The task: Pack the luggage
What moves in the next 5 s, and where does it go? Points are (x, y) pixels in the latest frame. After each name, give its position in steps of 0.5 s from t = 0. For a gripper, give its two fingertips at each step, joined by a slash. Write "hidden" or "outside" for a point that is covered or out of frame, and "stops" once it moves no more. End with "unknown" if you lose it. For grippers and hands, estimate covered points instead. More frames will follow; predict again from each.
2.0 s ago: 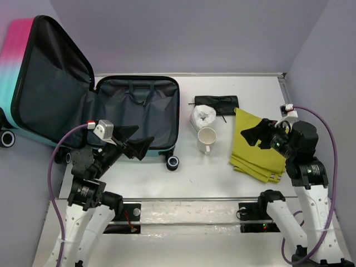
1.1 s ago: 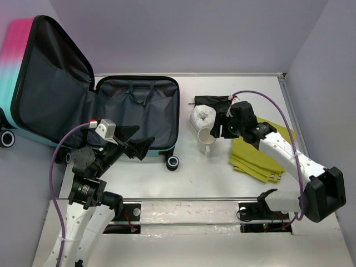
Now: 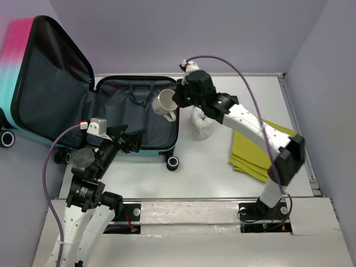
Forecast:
white mug: (165, 104) (140, 113) (133, 126) stops
white wrapped paper roll: (202, 121) (202, 121) (202, 121) (202, 121) (199, 120) (183, 111) (125, 99) (111, 102) stops
black pouch: (216, 106) (216, 106) (216, 106) (216, 106) (216, 106) (216, 106) (216, 106) (216, 106) (216, 106) (216, 105) (210, 95)
robot's left gripper: (127, 124)/(144, 128) (113, 126)/(132, 123) (112, 126)/(130, 124) (114, 126)/(132, 124) (115, 126)/(133, 124) (116, 126)/(134, 124) stops
robot's right gripper: (172, 97)/(173, 97) (145, 106)/(146, 106) (135, 116)/(144, 108) (198, 96)/(214, 95) (207, 118)/(213, 118) (192, 101)/(194, 101) (162, 93)/(178, 91) (226, 110)/(238, 113) (211, 105)/(220, 115) (212, 110)/(216, 119) (212, 110)/(213, 110)

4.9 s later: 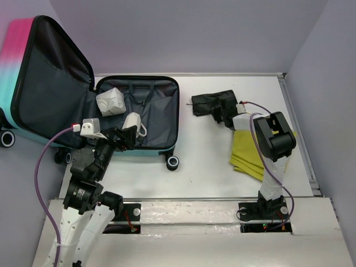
black pouch: (214, 103) (197, 72) (165, 83) (144, 106) stops
folded yellow cloth: (260, 146) (260, 146) (260, 146) (260, 146) (260, 146) (243, 139) (231, 135) (229, 135) (226, 136) (229, 138) (230, 139)
robot's left gripper: (118, 126)/(136, 125) (119, 126)/(137, 125) (118, 126)/(136, 125) (119, 126)/(136, 127) (124, 127)/(141, 130) (127, 128)/(144, 132) (149, 130)/(164, 134) (179, 132)/(195, 136) (190, 120)/(208, 123) (197, 127)/(213, 131) (209, 128)/(221, 131)
robot's right gripper: (212, 111)/(212, 112) (212, 85)/(212, 85) (159, 78)/(170, 81) (243, 102)/(255, 111) (287, 141)/(296, 155) (273, 138)/(279, 148) (251, 130)/(261, 141) (246, 129)/(256, 139) (248, 136)/(248, 136) (252, 140)/(252, 141) (251, 141)/(252, 141)

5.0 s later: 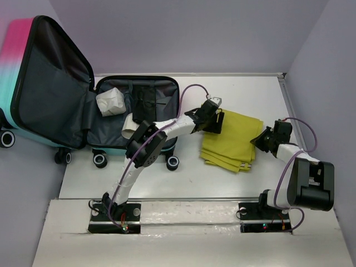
pink and teal suitcase: (83, 100) (83, 100) (83, 100) (83, 100) (83, 100) (83, 100) (83, 100) (84, 97) (132, 101) (160, 112) (167, 123)
folded yellow cloth: (230, 139) (231, 141) (220, 115) (140, 99) (135, 108) (135, 109) (135, 109) (135, 109) (138, 108) hidden hidden
robot's left gripper: (210, 129)/(221, 131) (216, 130)/(217, 130) (208, 100)/(208, 100) (116, 84)/(129, 77) (87, 96)/(106, 86) (53, 148)/(69, 129) (42, 141)/(51, 130) (47, 127)/(47, 127) (121, 123)/(122, 123) (172, 122)/(195, 127) (145, 60)/(167, 56)
robot's right gripper: (251, 141)/(251, 141) (251, 139)/(252, 139) (239, 114)/(239, 114) (159, 92)/(164, 93) (153, 97)/(167, 96) (168, 108)/(180, 102) (174, 122)/(186, 117) (174, 126)/(176, 126) (179, 123)/(180, 123) (210, 124)/(221, 125) (231, 97)/(231, 97)

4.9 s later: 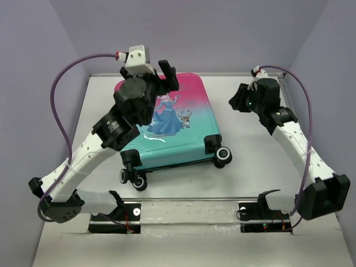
pink and teal suitcase: (167, 123) (167, 123) (167, 122) (165, 118) (174, 118) (185, 118) (194, 118) (195, 118) (194, 118) (190, 115) (176, 106)
folded yellow cloth: hidden hidden hidden hidden hidden hidden hidden (184, 123) (184, 123) (180, 121) (169, 112)
robot's left gripper: (152, 71)/(175, 69) (130, 40)/(148, 35) (132, 60)/(145, 56) (127, 84)/(140, 79) (108, 123)/(122, 114) (126, 124)/(141, 118) (126, 94)/(140, 86) (117, 109)/(130, 104) (122, 128)/(131, 124) (128, 132)/(136, 128) (133, 138)/(141, 134)
robot's right gripper: (229, 101)/(233, 102) (183, 156)/(183, 156) (195, 158)/(195, 158) (210, 136)/(210, 136) (204, 77)/(207, 77) (193, 78)/(201, 79) (243, 117)/(243, 117) (241, 107)/(241, 107) (226, 87)/(241, 90) (240, 117)/(256, 125) (217, 85)/(230, 91)

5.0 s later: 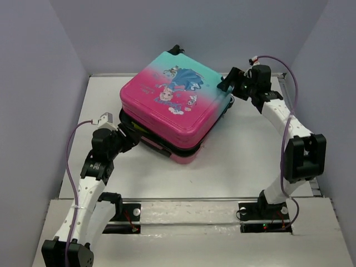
robot's left gripper: (133, 138)/(141, 134) (151, 147)/(158, 145) (161, 150)/(168, 148) (163, 149)/(170, 147) (164, 148)/(171, 145) (171, 144)/(174, 143) (175, 143)/(177, 142) (165, 141)/(171, 139) (162, 140)/(168, 138) (166, 137)/(169, 136) (171, 136)/(172, 136)
robot's right gripper: (217, 85)/(230, 91) (222, 109)/(222, 109) (200, 145)/(205, 143) (197, 145)/(201, 142) (196, 146)/(196, 146) (193, 162)/(193, 162) (172, 169)/(172, 169) (200, 156)/(210, 154) (198, 146)/(205, 143) (198, 147)/(199, 146) (181, 149)/(181, 149)

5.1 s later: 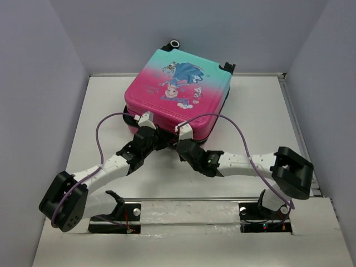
pink and teal suitcase: (178, 100) (177, 100) (177, 100) (177, 100) (178, 99) (173, 99) (166, 99) (166, 99) (166, 99) (168, 100) (170, 100)
robot's left gripper: (171, 137)/(172, 136) (148, 124)/(160, 120) (115, 95)/(129, 86) (115, 109)/(124, 99) (124, 122)/(133, 112) (145, 143)/(155, 137) (132, 127)/(143, 122) (106, 134)/(113, 125) (112, 124)/(117, 118) (118, 125)/(118, 125) (132, 140)/(133, 139)
robot's right gripper: (177, 147)/(178, 147) (181, 150)/(182, 150) (199, 160)/(201, 160) (231, 121)/(231, 121) (223, 102)/(230, 105) (214, 98)/(223, 100) (214, 89)/(222, 89) (208, 140)/(214, 139) (208, 144)/(215, 143) (215, 124)/(223, 126) (212, 107)/(220, 110)

